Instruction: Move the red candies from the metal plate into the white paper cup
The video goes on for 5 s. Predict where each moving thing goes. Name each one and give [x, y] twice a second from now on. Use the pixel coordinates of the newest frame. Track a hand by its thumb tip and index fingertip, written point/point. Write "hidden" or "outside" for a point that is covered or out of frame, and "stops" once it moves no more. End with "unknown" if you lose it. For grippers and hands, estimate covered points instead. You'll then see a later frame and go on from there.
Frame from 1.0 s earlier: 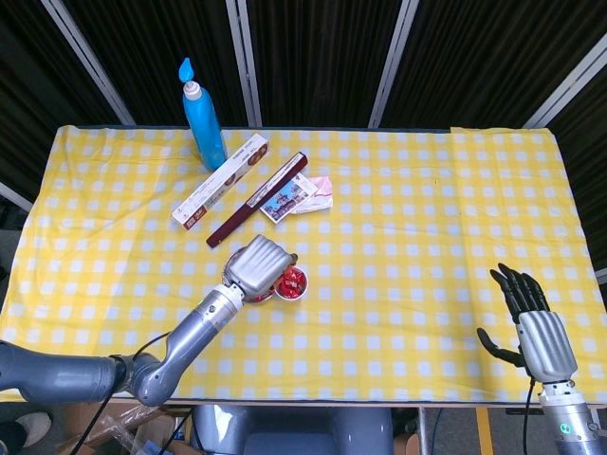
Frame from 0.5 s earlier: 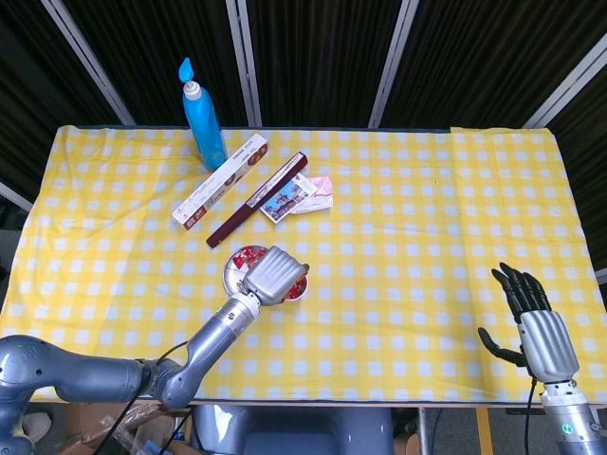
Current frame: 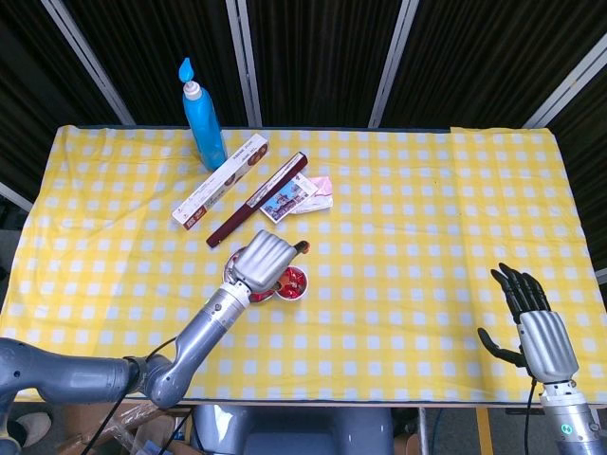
red wrapped candy: hidden [251, 291] [251, 291] [251, 291] [248, 296] [249, 289] [272, 259] [303, 269] stops
left robot hand: [286, 279]/[306, 249] [256, 270]/[272, 241] [241, 285]/[254, 264] [242, 295]/[252, 282] [247, 298]/[257, 286] [247, 292]/[257, 281] [267, 271]/[278, 251] [298, 274]/[308, 261] [284, 280]/[300, 253] [229, 280]/[242, 238] [130, 312]/[134, 247]

